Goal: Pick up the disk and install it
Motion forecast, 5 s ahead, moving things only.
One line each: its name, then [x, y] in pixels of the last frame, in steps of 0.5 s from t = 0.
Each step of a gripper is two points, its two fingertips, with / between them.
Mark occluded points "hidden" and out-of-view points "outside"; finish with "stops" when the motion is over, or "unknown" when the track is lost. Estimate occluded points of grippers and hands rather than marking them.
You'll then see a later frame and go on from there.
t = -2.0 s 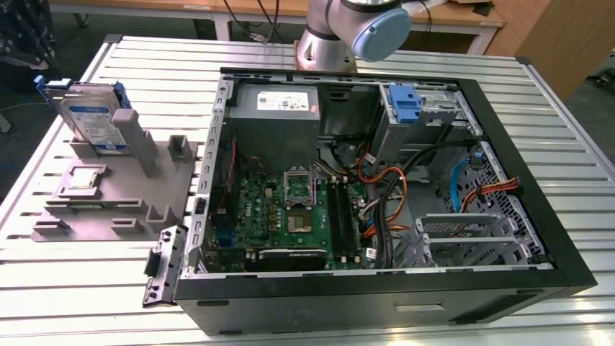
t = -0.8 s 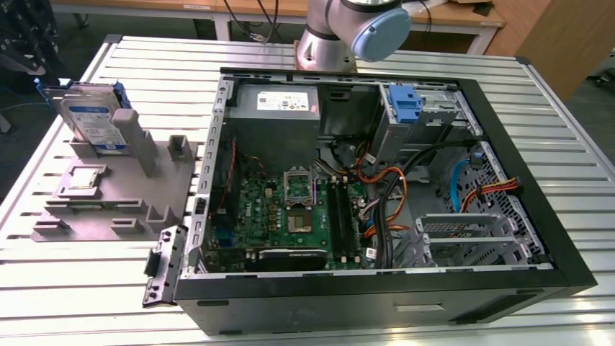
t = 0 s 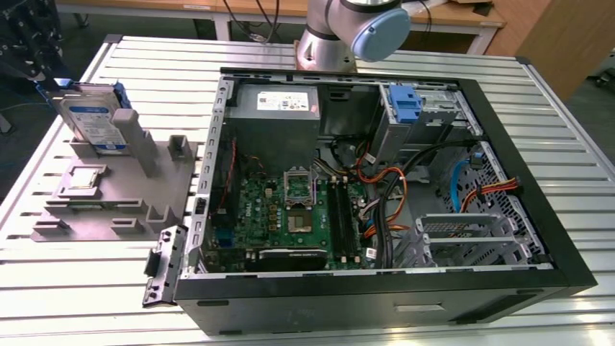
gripper: [52, 88]/[63, 74] [52, 89]/[62, 74] [50, 90]/[62, 72] [51, 91]/[63, 73] [51, 95]/[63, 78] [53, 100]/[65, 83] [56, 102]/[67, 85] [58, 103]/[70, 86] [60, 105]/[72, 88] stops

